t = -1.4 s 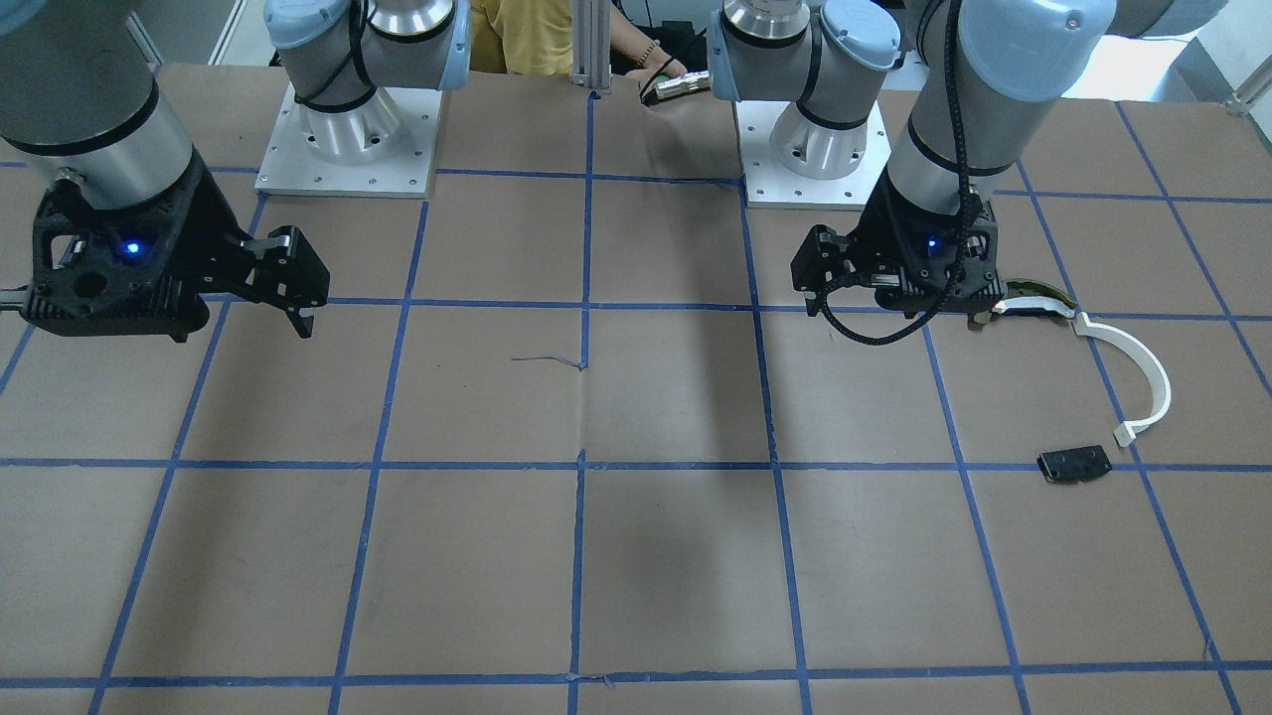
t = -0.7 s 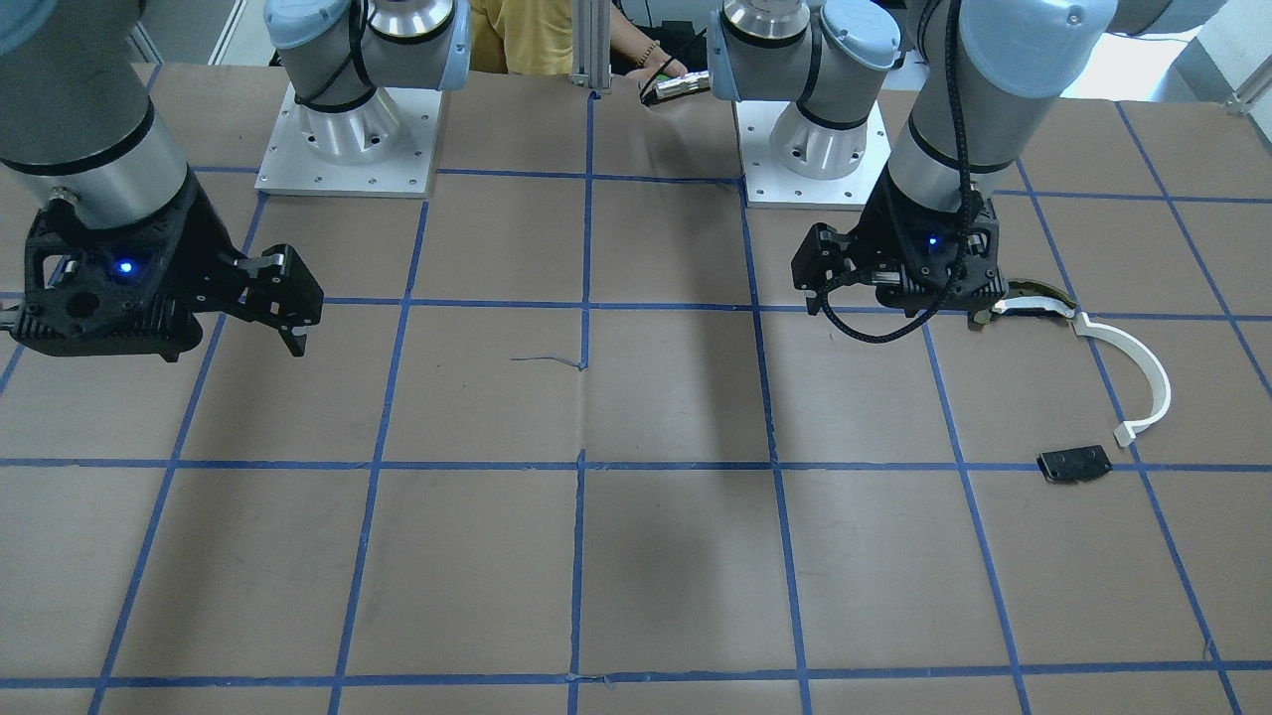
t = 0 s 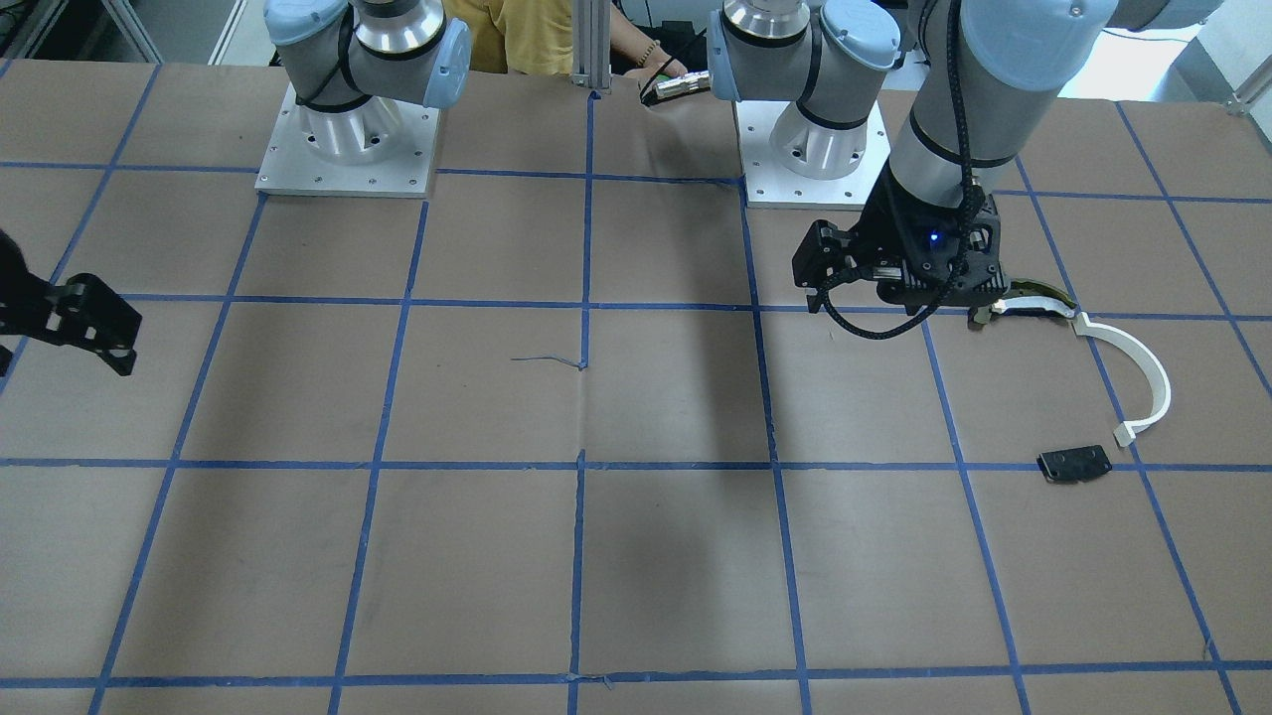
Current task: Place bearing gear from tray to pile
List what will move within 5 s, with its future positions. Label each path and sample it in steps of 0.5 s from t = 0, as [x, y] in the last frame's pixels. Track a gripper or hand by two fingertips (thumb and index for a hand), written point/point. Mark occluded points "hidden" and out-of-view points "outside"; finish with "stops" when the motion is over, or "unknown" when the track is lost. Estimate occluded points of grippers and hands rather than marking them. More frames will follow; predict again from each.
robot's right gripper: [120, 368]/[1, 369] outside outside outside outside outside outside outside outside outside outside

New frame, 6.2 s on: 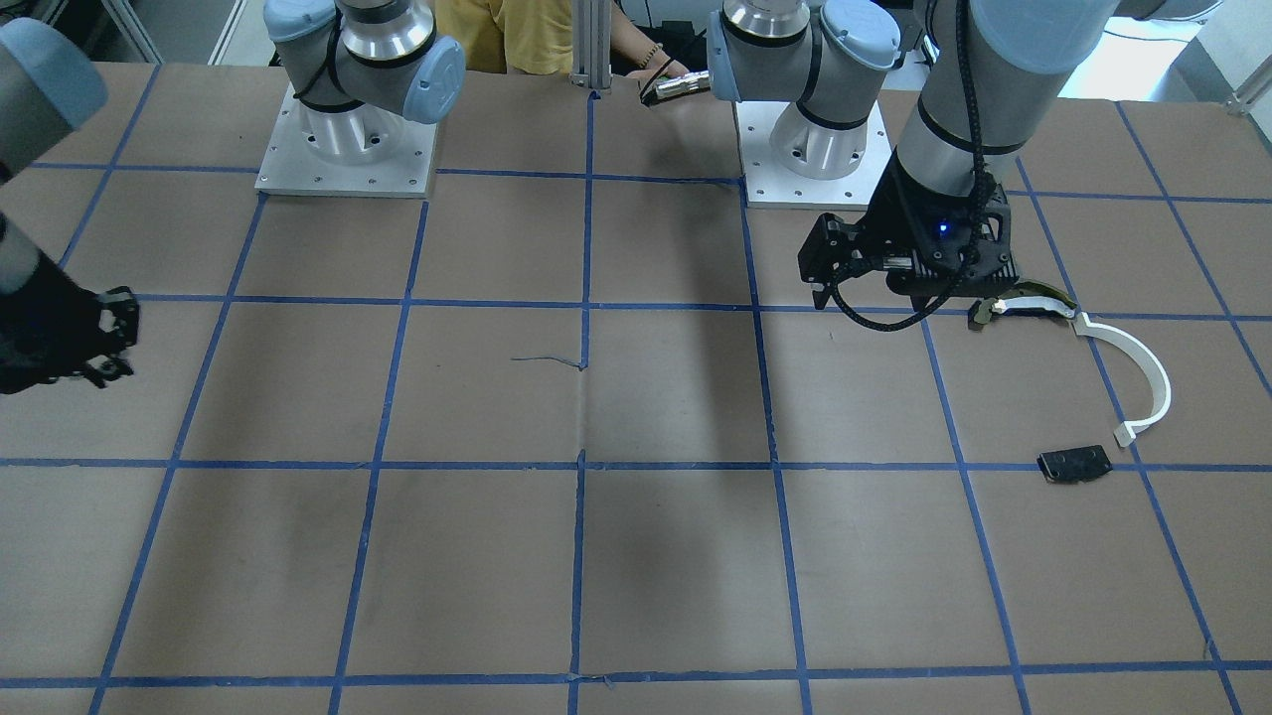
robot's left gripper: [907, 306]/[819, 304] [909, 306]/[820, 304] [908, 306]/[820, 305] [906, 311]/[818, 310] [859, 332]/[776, 330] [748, 383]/[671, 375] [686, 399]/[617, 386] [677, 411]/[612, 398] [673, 409]/[615, 399] [662, 408]/[626, 403] [656, 412]/[639, 409]
robot's right gripper: [116, 376]/[93, 387] [380, 404]/[359, 410] [583, 402]/[564, 404] [600, 409]/[541, 414] [317, 399]/[229, 423] outside outside outside outside outside outside

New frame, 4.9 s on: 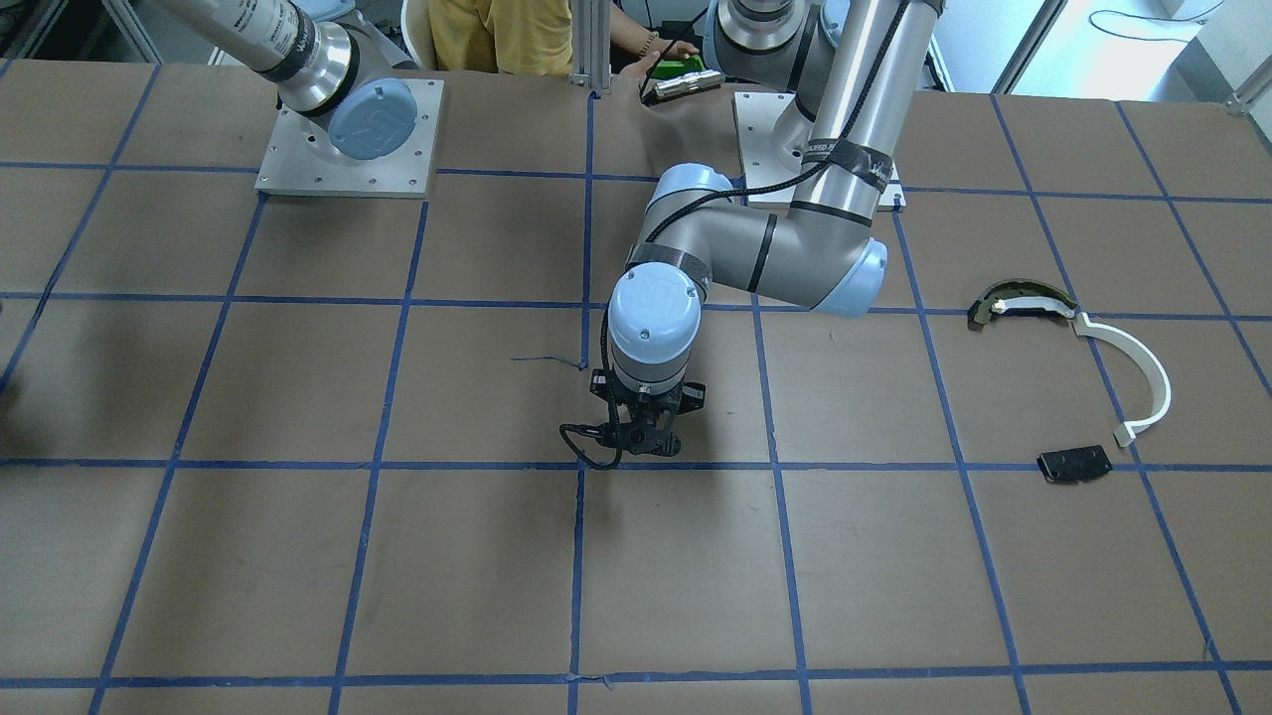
small black bearing gear: hidden hidden hidden hidden hidden [589, 358] [601, 370] [610, 379] stops
human hand: [680, 54]/[700, 56] [681, 59]/[701, 64] [678, 62]/[696, 67] [672, 62]/[688, 66] [667, 65]/[683, 69] [661, 68]/[677, 72] [653, 69]/[668, 74] [645, 69]/[659, 76] stops
robot's left gripper: [655, 410]/[638, 408] [720, 435]/[701, 434] [927, 441]/[908, 439] [1054, 406]/[1037, 404] [1091, 390]/[1075, 388] [1082, 400]/[1067, 398] [1070, 397]/[1055, 396] [1072, 388]/[1057, 387] [1074, 380]/[1047, 378] [1089, 396]/[1030, 397] [977, 451]/[906, 452]
robot's right gripper: outside outside [69, 381]/[53, 387] [325, 371]/[311, 374] [504, 347]/[491, 348] [597, 351]/[584, 353] [619, 376]/[576, 382] [461, 377]/[375, 394] [381, 278]/[283, 294] [375, 236]/[265, 253] [339, 265]/[227, 276]

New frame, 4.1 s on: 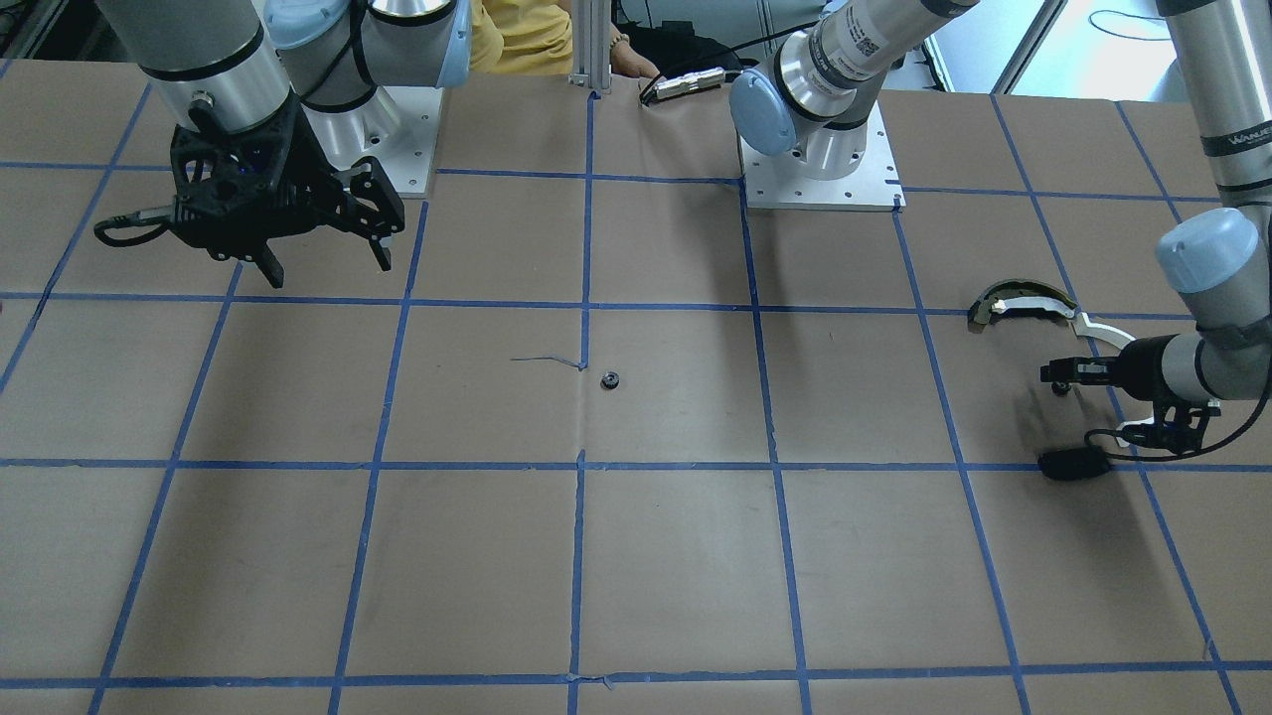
robot's left gripper: [1075, 378]/[1044, 375] [1083, 408]/[1021, 409] [933, 454]/[860, 453] [749, 430]/[676, 428] [663, 391]/[596, 388] [646, 378]/[581, 378] [638, 378]/[586, 378] [620, 379]/[601, 380] [644, 396]/[626, 397] [824, 447]/[805, 448] [1016, 421]/[997, 422]
robot's right gripper: [384, 267]/[284, 283] [370, 235]/[257, 253] [336, 270]/[223, 281] [319, 316]/[199, 327] [324, 340]/[204, 352] stops

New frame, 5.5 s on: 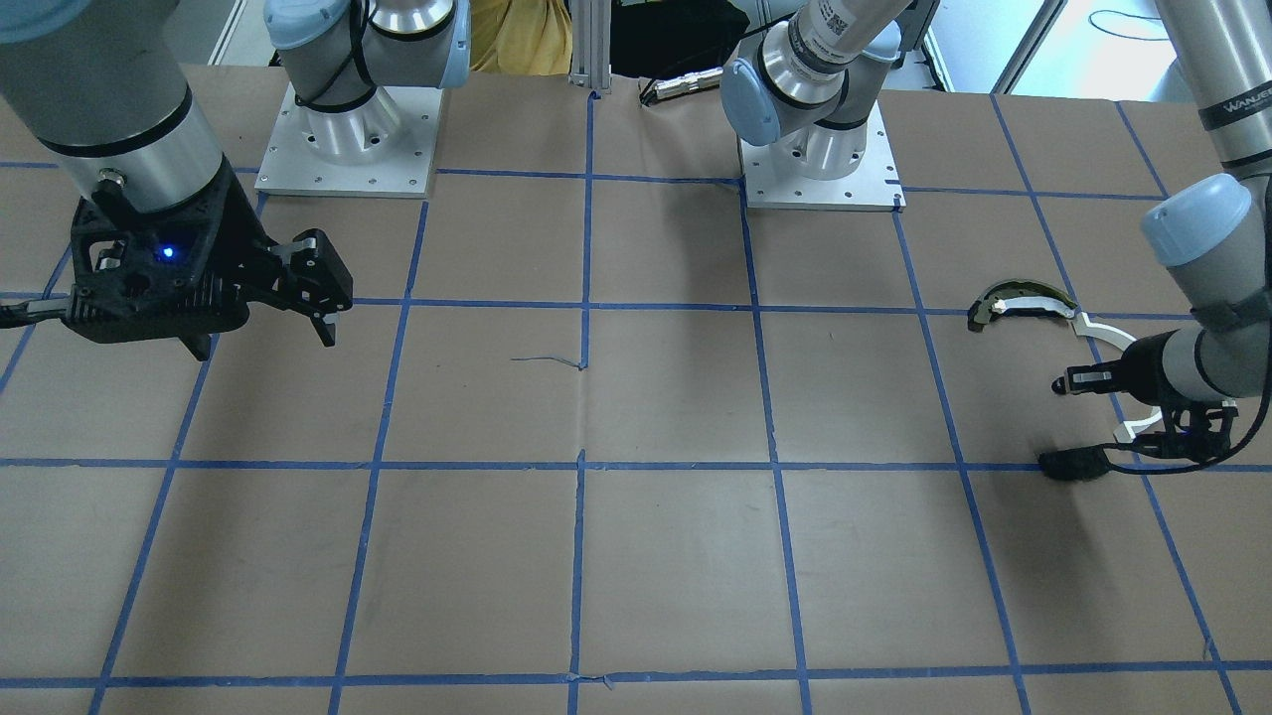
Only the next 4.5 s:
robot's left gripper: [1078, 385]/[1061, 386] [1053, 377]/[1037, 378] [1056, 383]/[1040, 384] [1058, 392]/[1042, 393] [1081, 388]/[1026, 391] [1084, 413]/[1015, 419] [1023, 408]/[939, 406] [946, 328]/[853, 319] [898, 304]/[809, 293] [909, 297]/[820, 288]
robot's right gripper: [327, 340]/[211, 353] [326, 340]/[210, 353] [326, 340]/[210, 353] [327, 340]/[211, 353] [328, 340]/[211, 353] [328, 341]/[212, 354] [329, 341]/[213, 353] [341, 337]/[227, 351] [354, 321]/[243, 336] [350, 311]/[239, 326]

